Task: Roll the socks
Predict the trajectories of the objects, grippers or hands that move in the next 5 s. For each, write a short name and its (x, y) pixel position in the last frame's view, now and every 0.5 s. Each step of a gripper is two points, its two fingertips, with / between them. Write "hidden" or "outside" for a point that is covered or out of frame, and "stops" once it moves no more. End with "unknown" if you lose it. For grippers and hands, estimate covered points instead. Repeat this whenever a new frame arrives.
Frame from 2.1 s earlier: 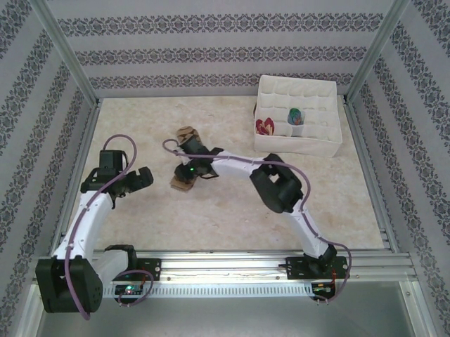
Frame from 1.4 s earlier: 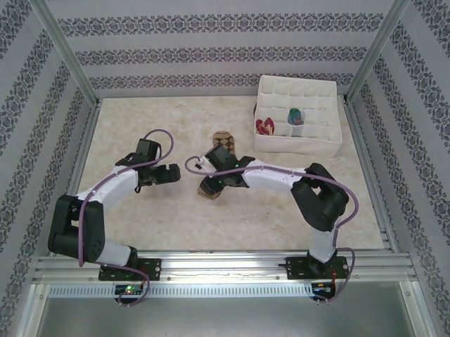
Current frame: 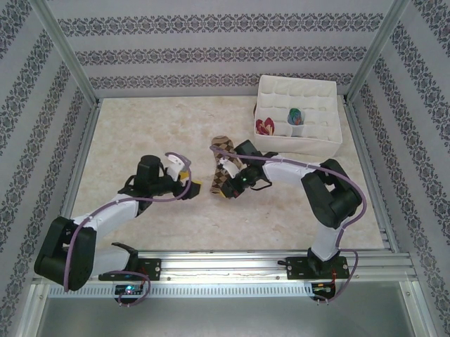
brown argyle sock: (223, 166) (225, 169) (226, 171) (227, 172) (225, 171) (222, 170) (222, 170) (224, 172) stops
robot's left gripper: (191, 173)/(202, 184) (215, 186)/(220, 202) (222, 194)/(222, 195) (222, 193)/(222, 193) (222, 192)/(222, 192) (217, 183)/(220, 192) (222, 192)/(222, 201) (227, 197)/(226, 203) (234, 202)/(234, 202) (230, 201)/(230, 201) (228, 196)/(228, 196)
robot's right gripper: (222, 194)/(222, 194) (227, 199)/(227, 199) (227, 200)/(228, 200) (229, 197)/(235, 195) (232, 196)/(238, 193) (231, 195)/(238, 193) (233, 195)/(240, 193) (233, 195)/(240, 193) (243, 192)/(252, 192) (238, 191)/(244, 192) (232, 197)/(238, 197)

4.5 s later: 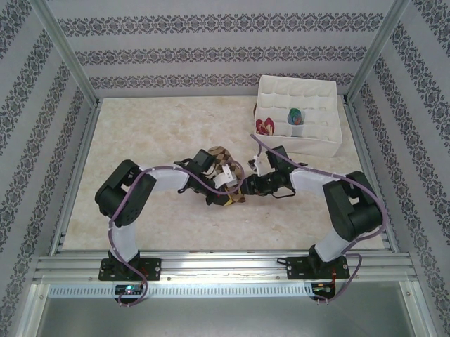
brown argyle sock: (229, 175) (227, 173) (226, 172) (228, 175) (228, 175) (229, 175) (229, 175) (231, 172) (234, 168) stops
robot's left gripper: (230, 201)/(230, 201) (228, 196)/(228, 196) (225, 195)/(225, 195) (218, 189)/(221, 196) (222, 189)/(225, 198) (226, 187)/(228, 192) (223, 187)/(227, 195) (227, 186)/(230, 192) (232, 183)/(234, 186) (230, 182)/(234, 186) (224, 184)/(226, 193)
robot's right gripper: (238, 191)/(244, 192) (232, 197)/(238, 197) (232, 198)/(233, 198) (234, 199)/(234, 199) (233, 202)/(233, 202) (234, 200)/(235, 200) (233, 199)/(235, 199) (232, 197)/(237, 198) (238, 186)/(246, 187) stops

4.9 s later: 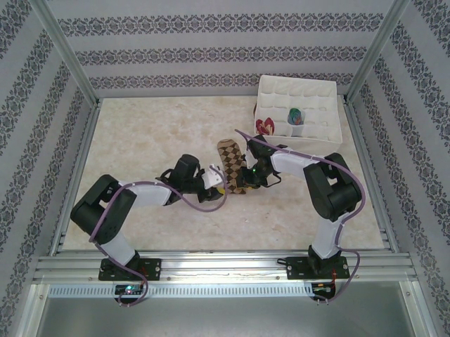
brown argyle sock: (233, 166) (233, 166) (233, 166) (236, 173) (231, 177) (228, 178) (228, 177) (227, 175) (227, 174) (227, 176) (228, 178)
robot's left gripper: (222, 183)/(224, 191) (231, 188)/(231, 196) (232, 181)/(233, 191) (233, 197)/(233, 198) (231, 201)/(231, 202) (229, 199)/(229, 199) (220, 193)/(222, 199) (229, 194)/(228, 204) (226, 196)/(226, 198) (231, 199)/(231, 199) (230, 198)/(230, 199)
robot's right gripper: (239, 187)/(243, 188) (240, 187)/(243, 188) (239, 189)/(243, 189) (244, 194)/(252, 195) (236, 193)/(244, 194) (234, 198)/(238, 198) (235, 197)/(236, 198) (235, 197)/(236, 198) (235, 198)/(237, 198) (240, 193)/(249, 195) (236, 188)/(242, 188)

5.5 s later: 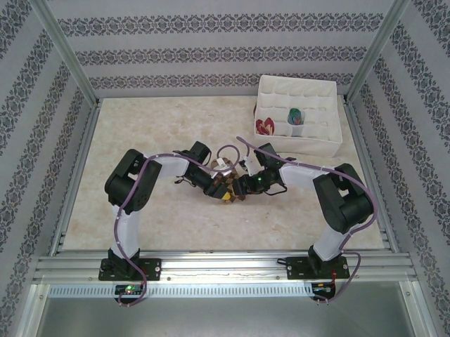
robot's left gripper: (227, 197)/(228, 197) (226, 196)/(226, 196) (220, 193)/(222, 196) (224, 196)/(225, 206) (227, 192)/(227, 199) (232, 198)/(232, 198) (230, 196)/(230, 196) (230, 197)/(230, 197) (229, 197)/(229, 197) (219, 194)/(221, 198) (225, 195)/(226, 205)

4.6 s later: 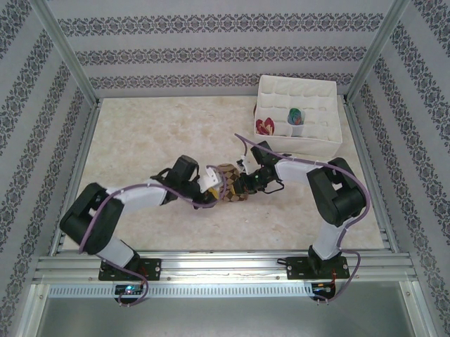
robot's left gripper: (217, 194)/(219, 200) (226, 193)/(227, 203) (229, 194)/(229, 194) (231, 194)/(231, 195) (230, 195)/(230, 195) (231, 197)/(231, 197) (220, 193)/(222, 200) (228, 192)/(228, 203) (232, 195)/(232, 195) stops
robot's right gripper: (234, 193)/(236, 193) (234, 193)/(235, 193) (234, 190)/(239, 191) (236, 190)/(246, 191) (237, 188)/(247, 189) (240, 191)/(243, 191) (238, 192)/(239, 192) (237, 192)/(237, 192) (237, 191)/(242, 191) (245, 188)/(255, 188) (239, 188)/(247, 187)

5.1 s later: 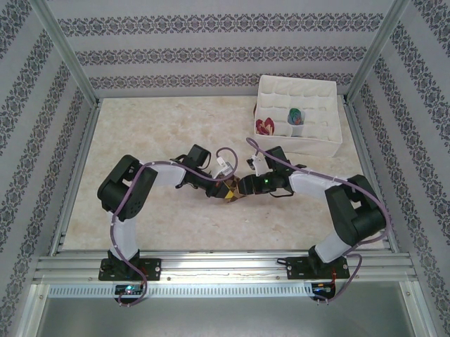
robot's left gripper: (231, 194)/(231, 194) (229, 192)/(230, 193) (219, 186)/(222, 197) (227, 191)/(227, 200) (232, 194)/(232, 195) (234, 194)/(234, 195) (230, 193)/(232, 194) (224, 194)/(227, 204) (229, 193)/(231, 205) (233, 194)/(233, 194) (232, 190)/(232, 190)
robot's right gripper: (238, 189)/(246, 188) (237, 188)/(238, 188) (235, 189)/(236, 189) (235, 190)/(236, 190) (237, 190)/(247, 191) (237, 189)/(248, 189) (237, 188)/(240, 188) (235, 188)/(237, 189) (234, 189)/(236, 189) (236, 186)/(247, 187) (239, 185)/(251, 186)

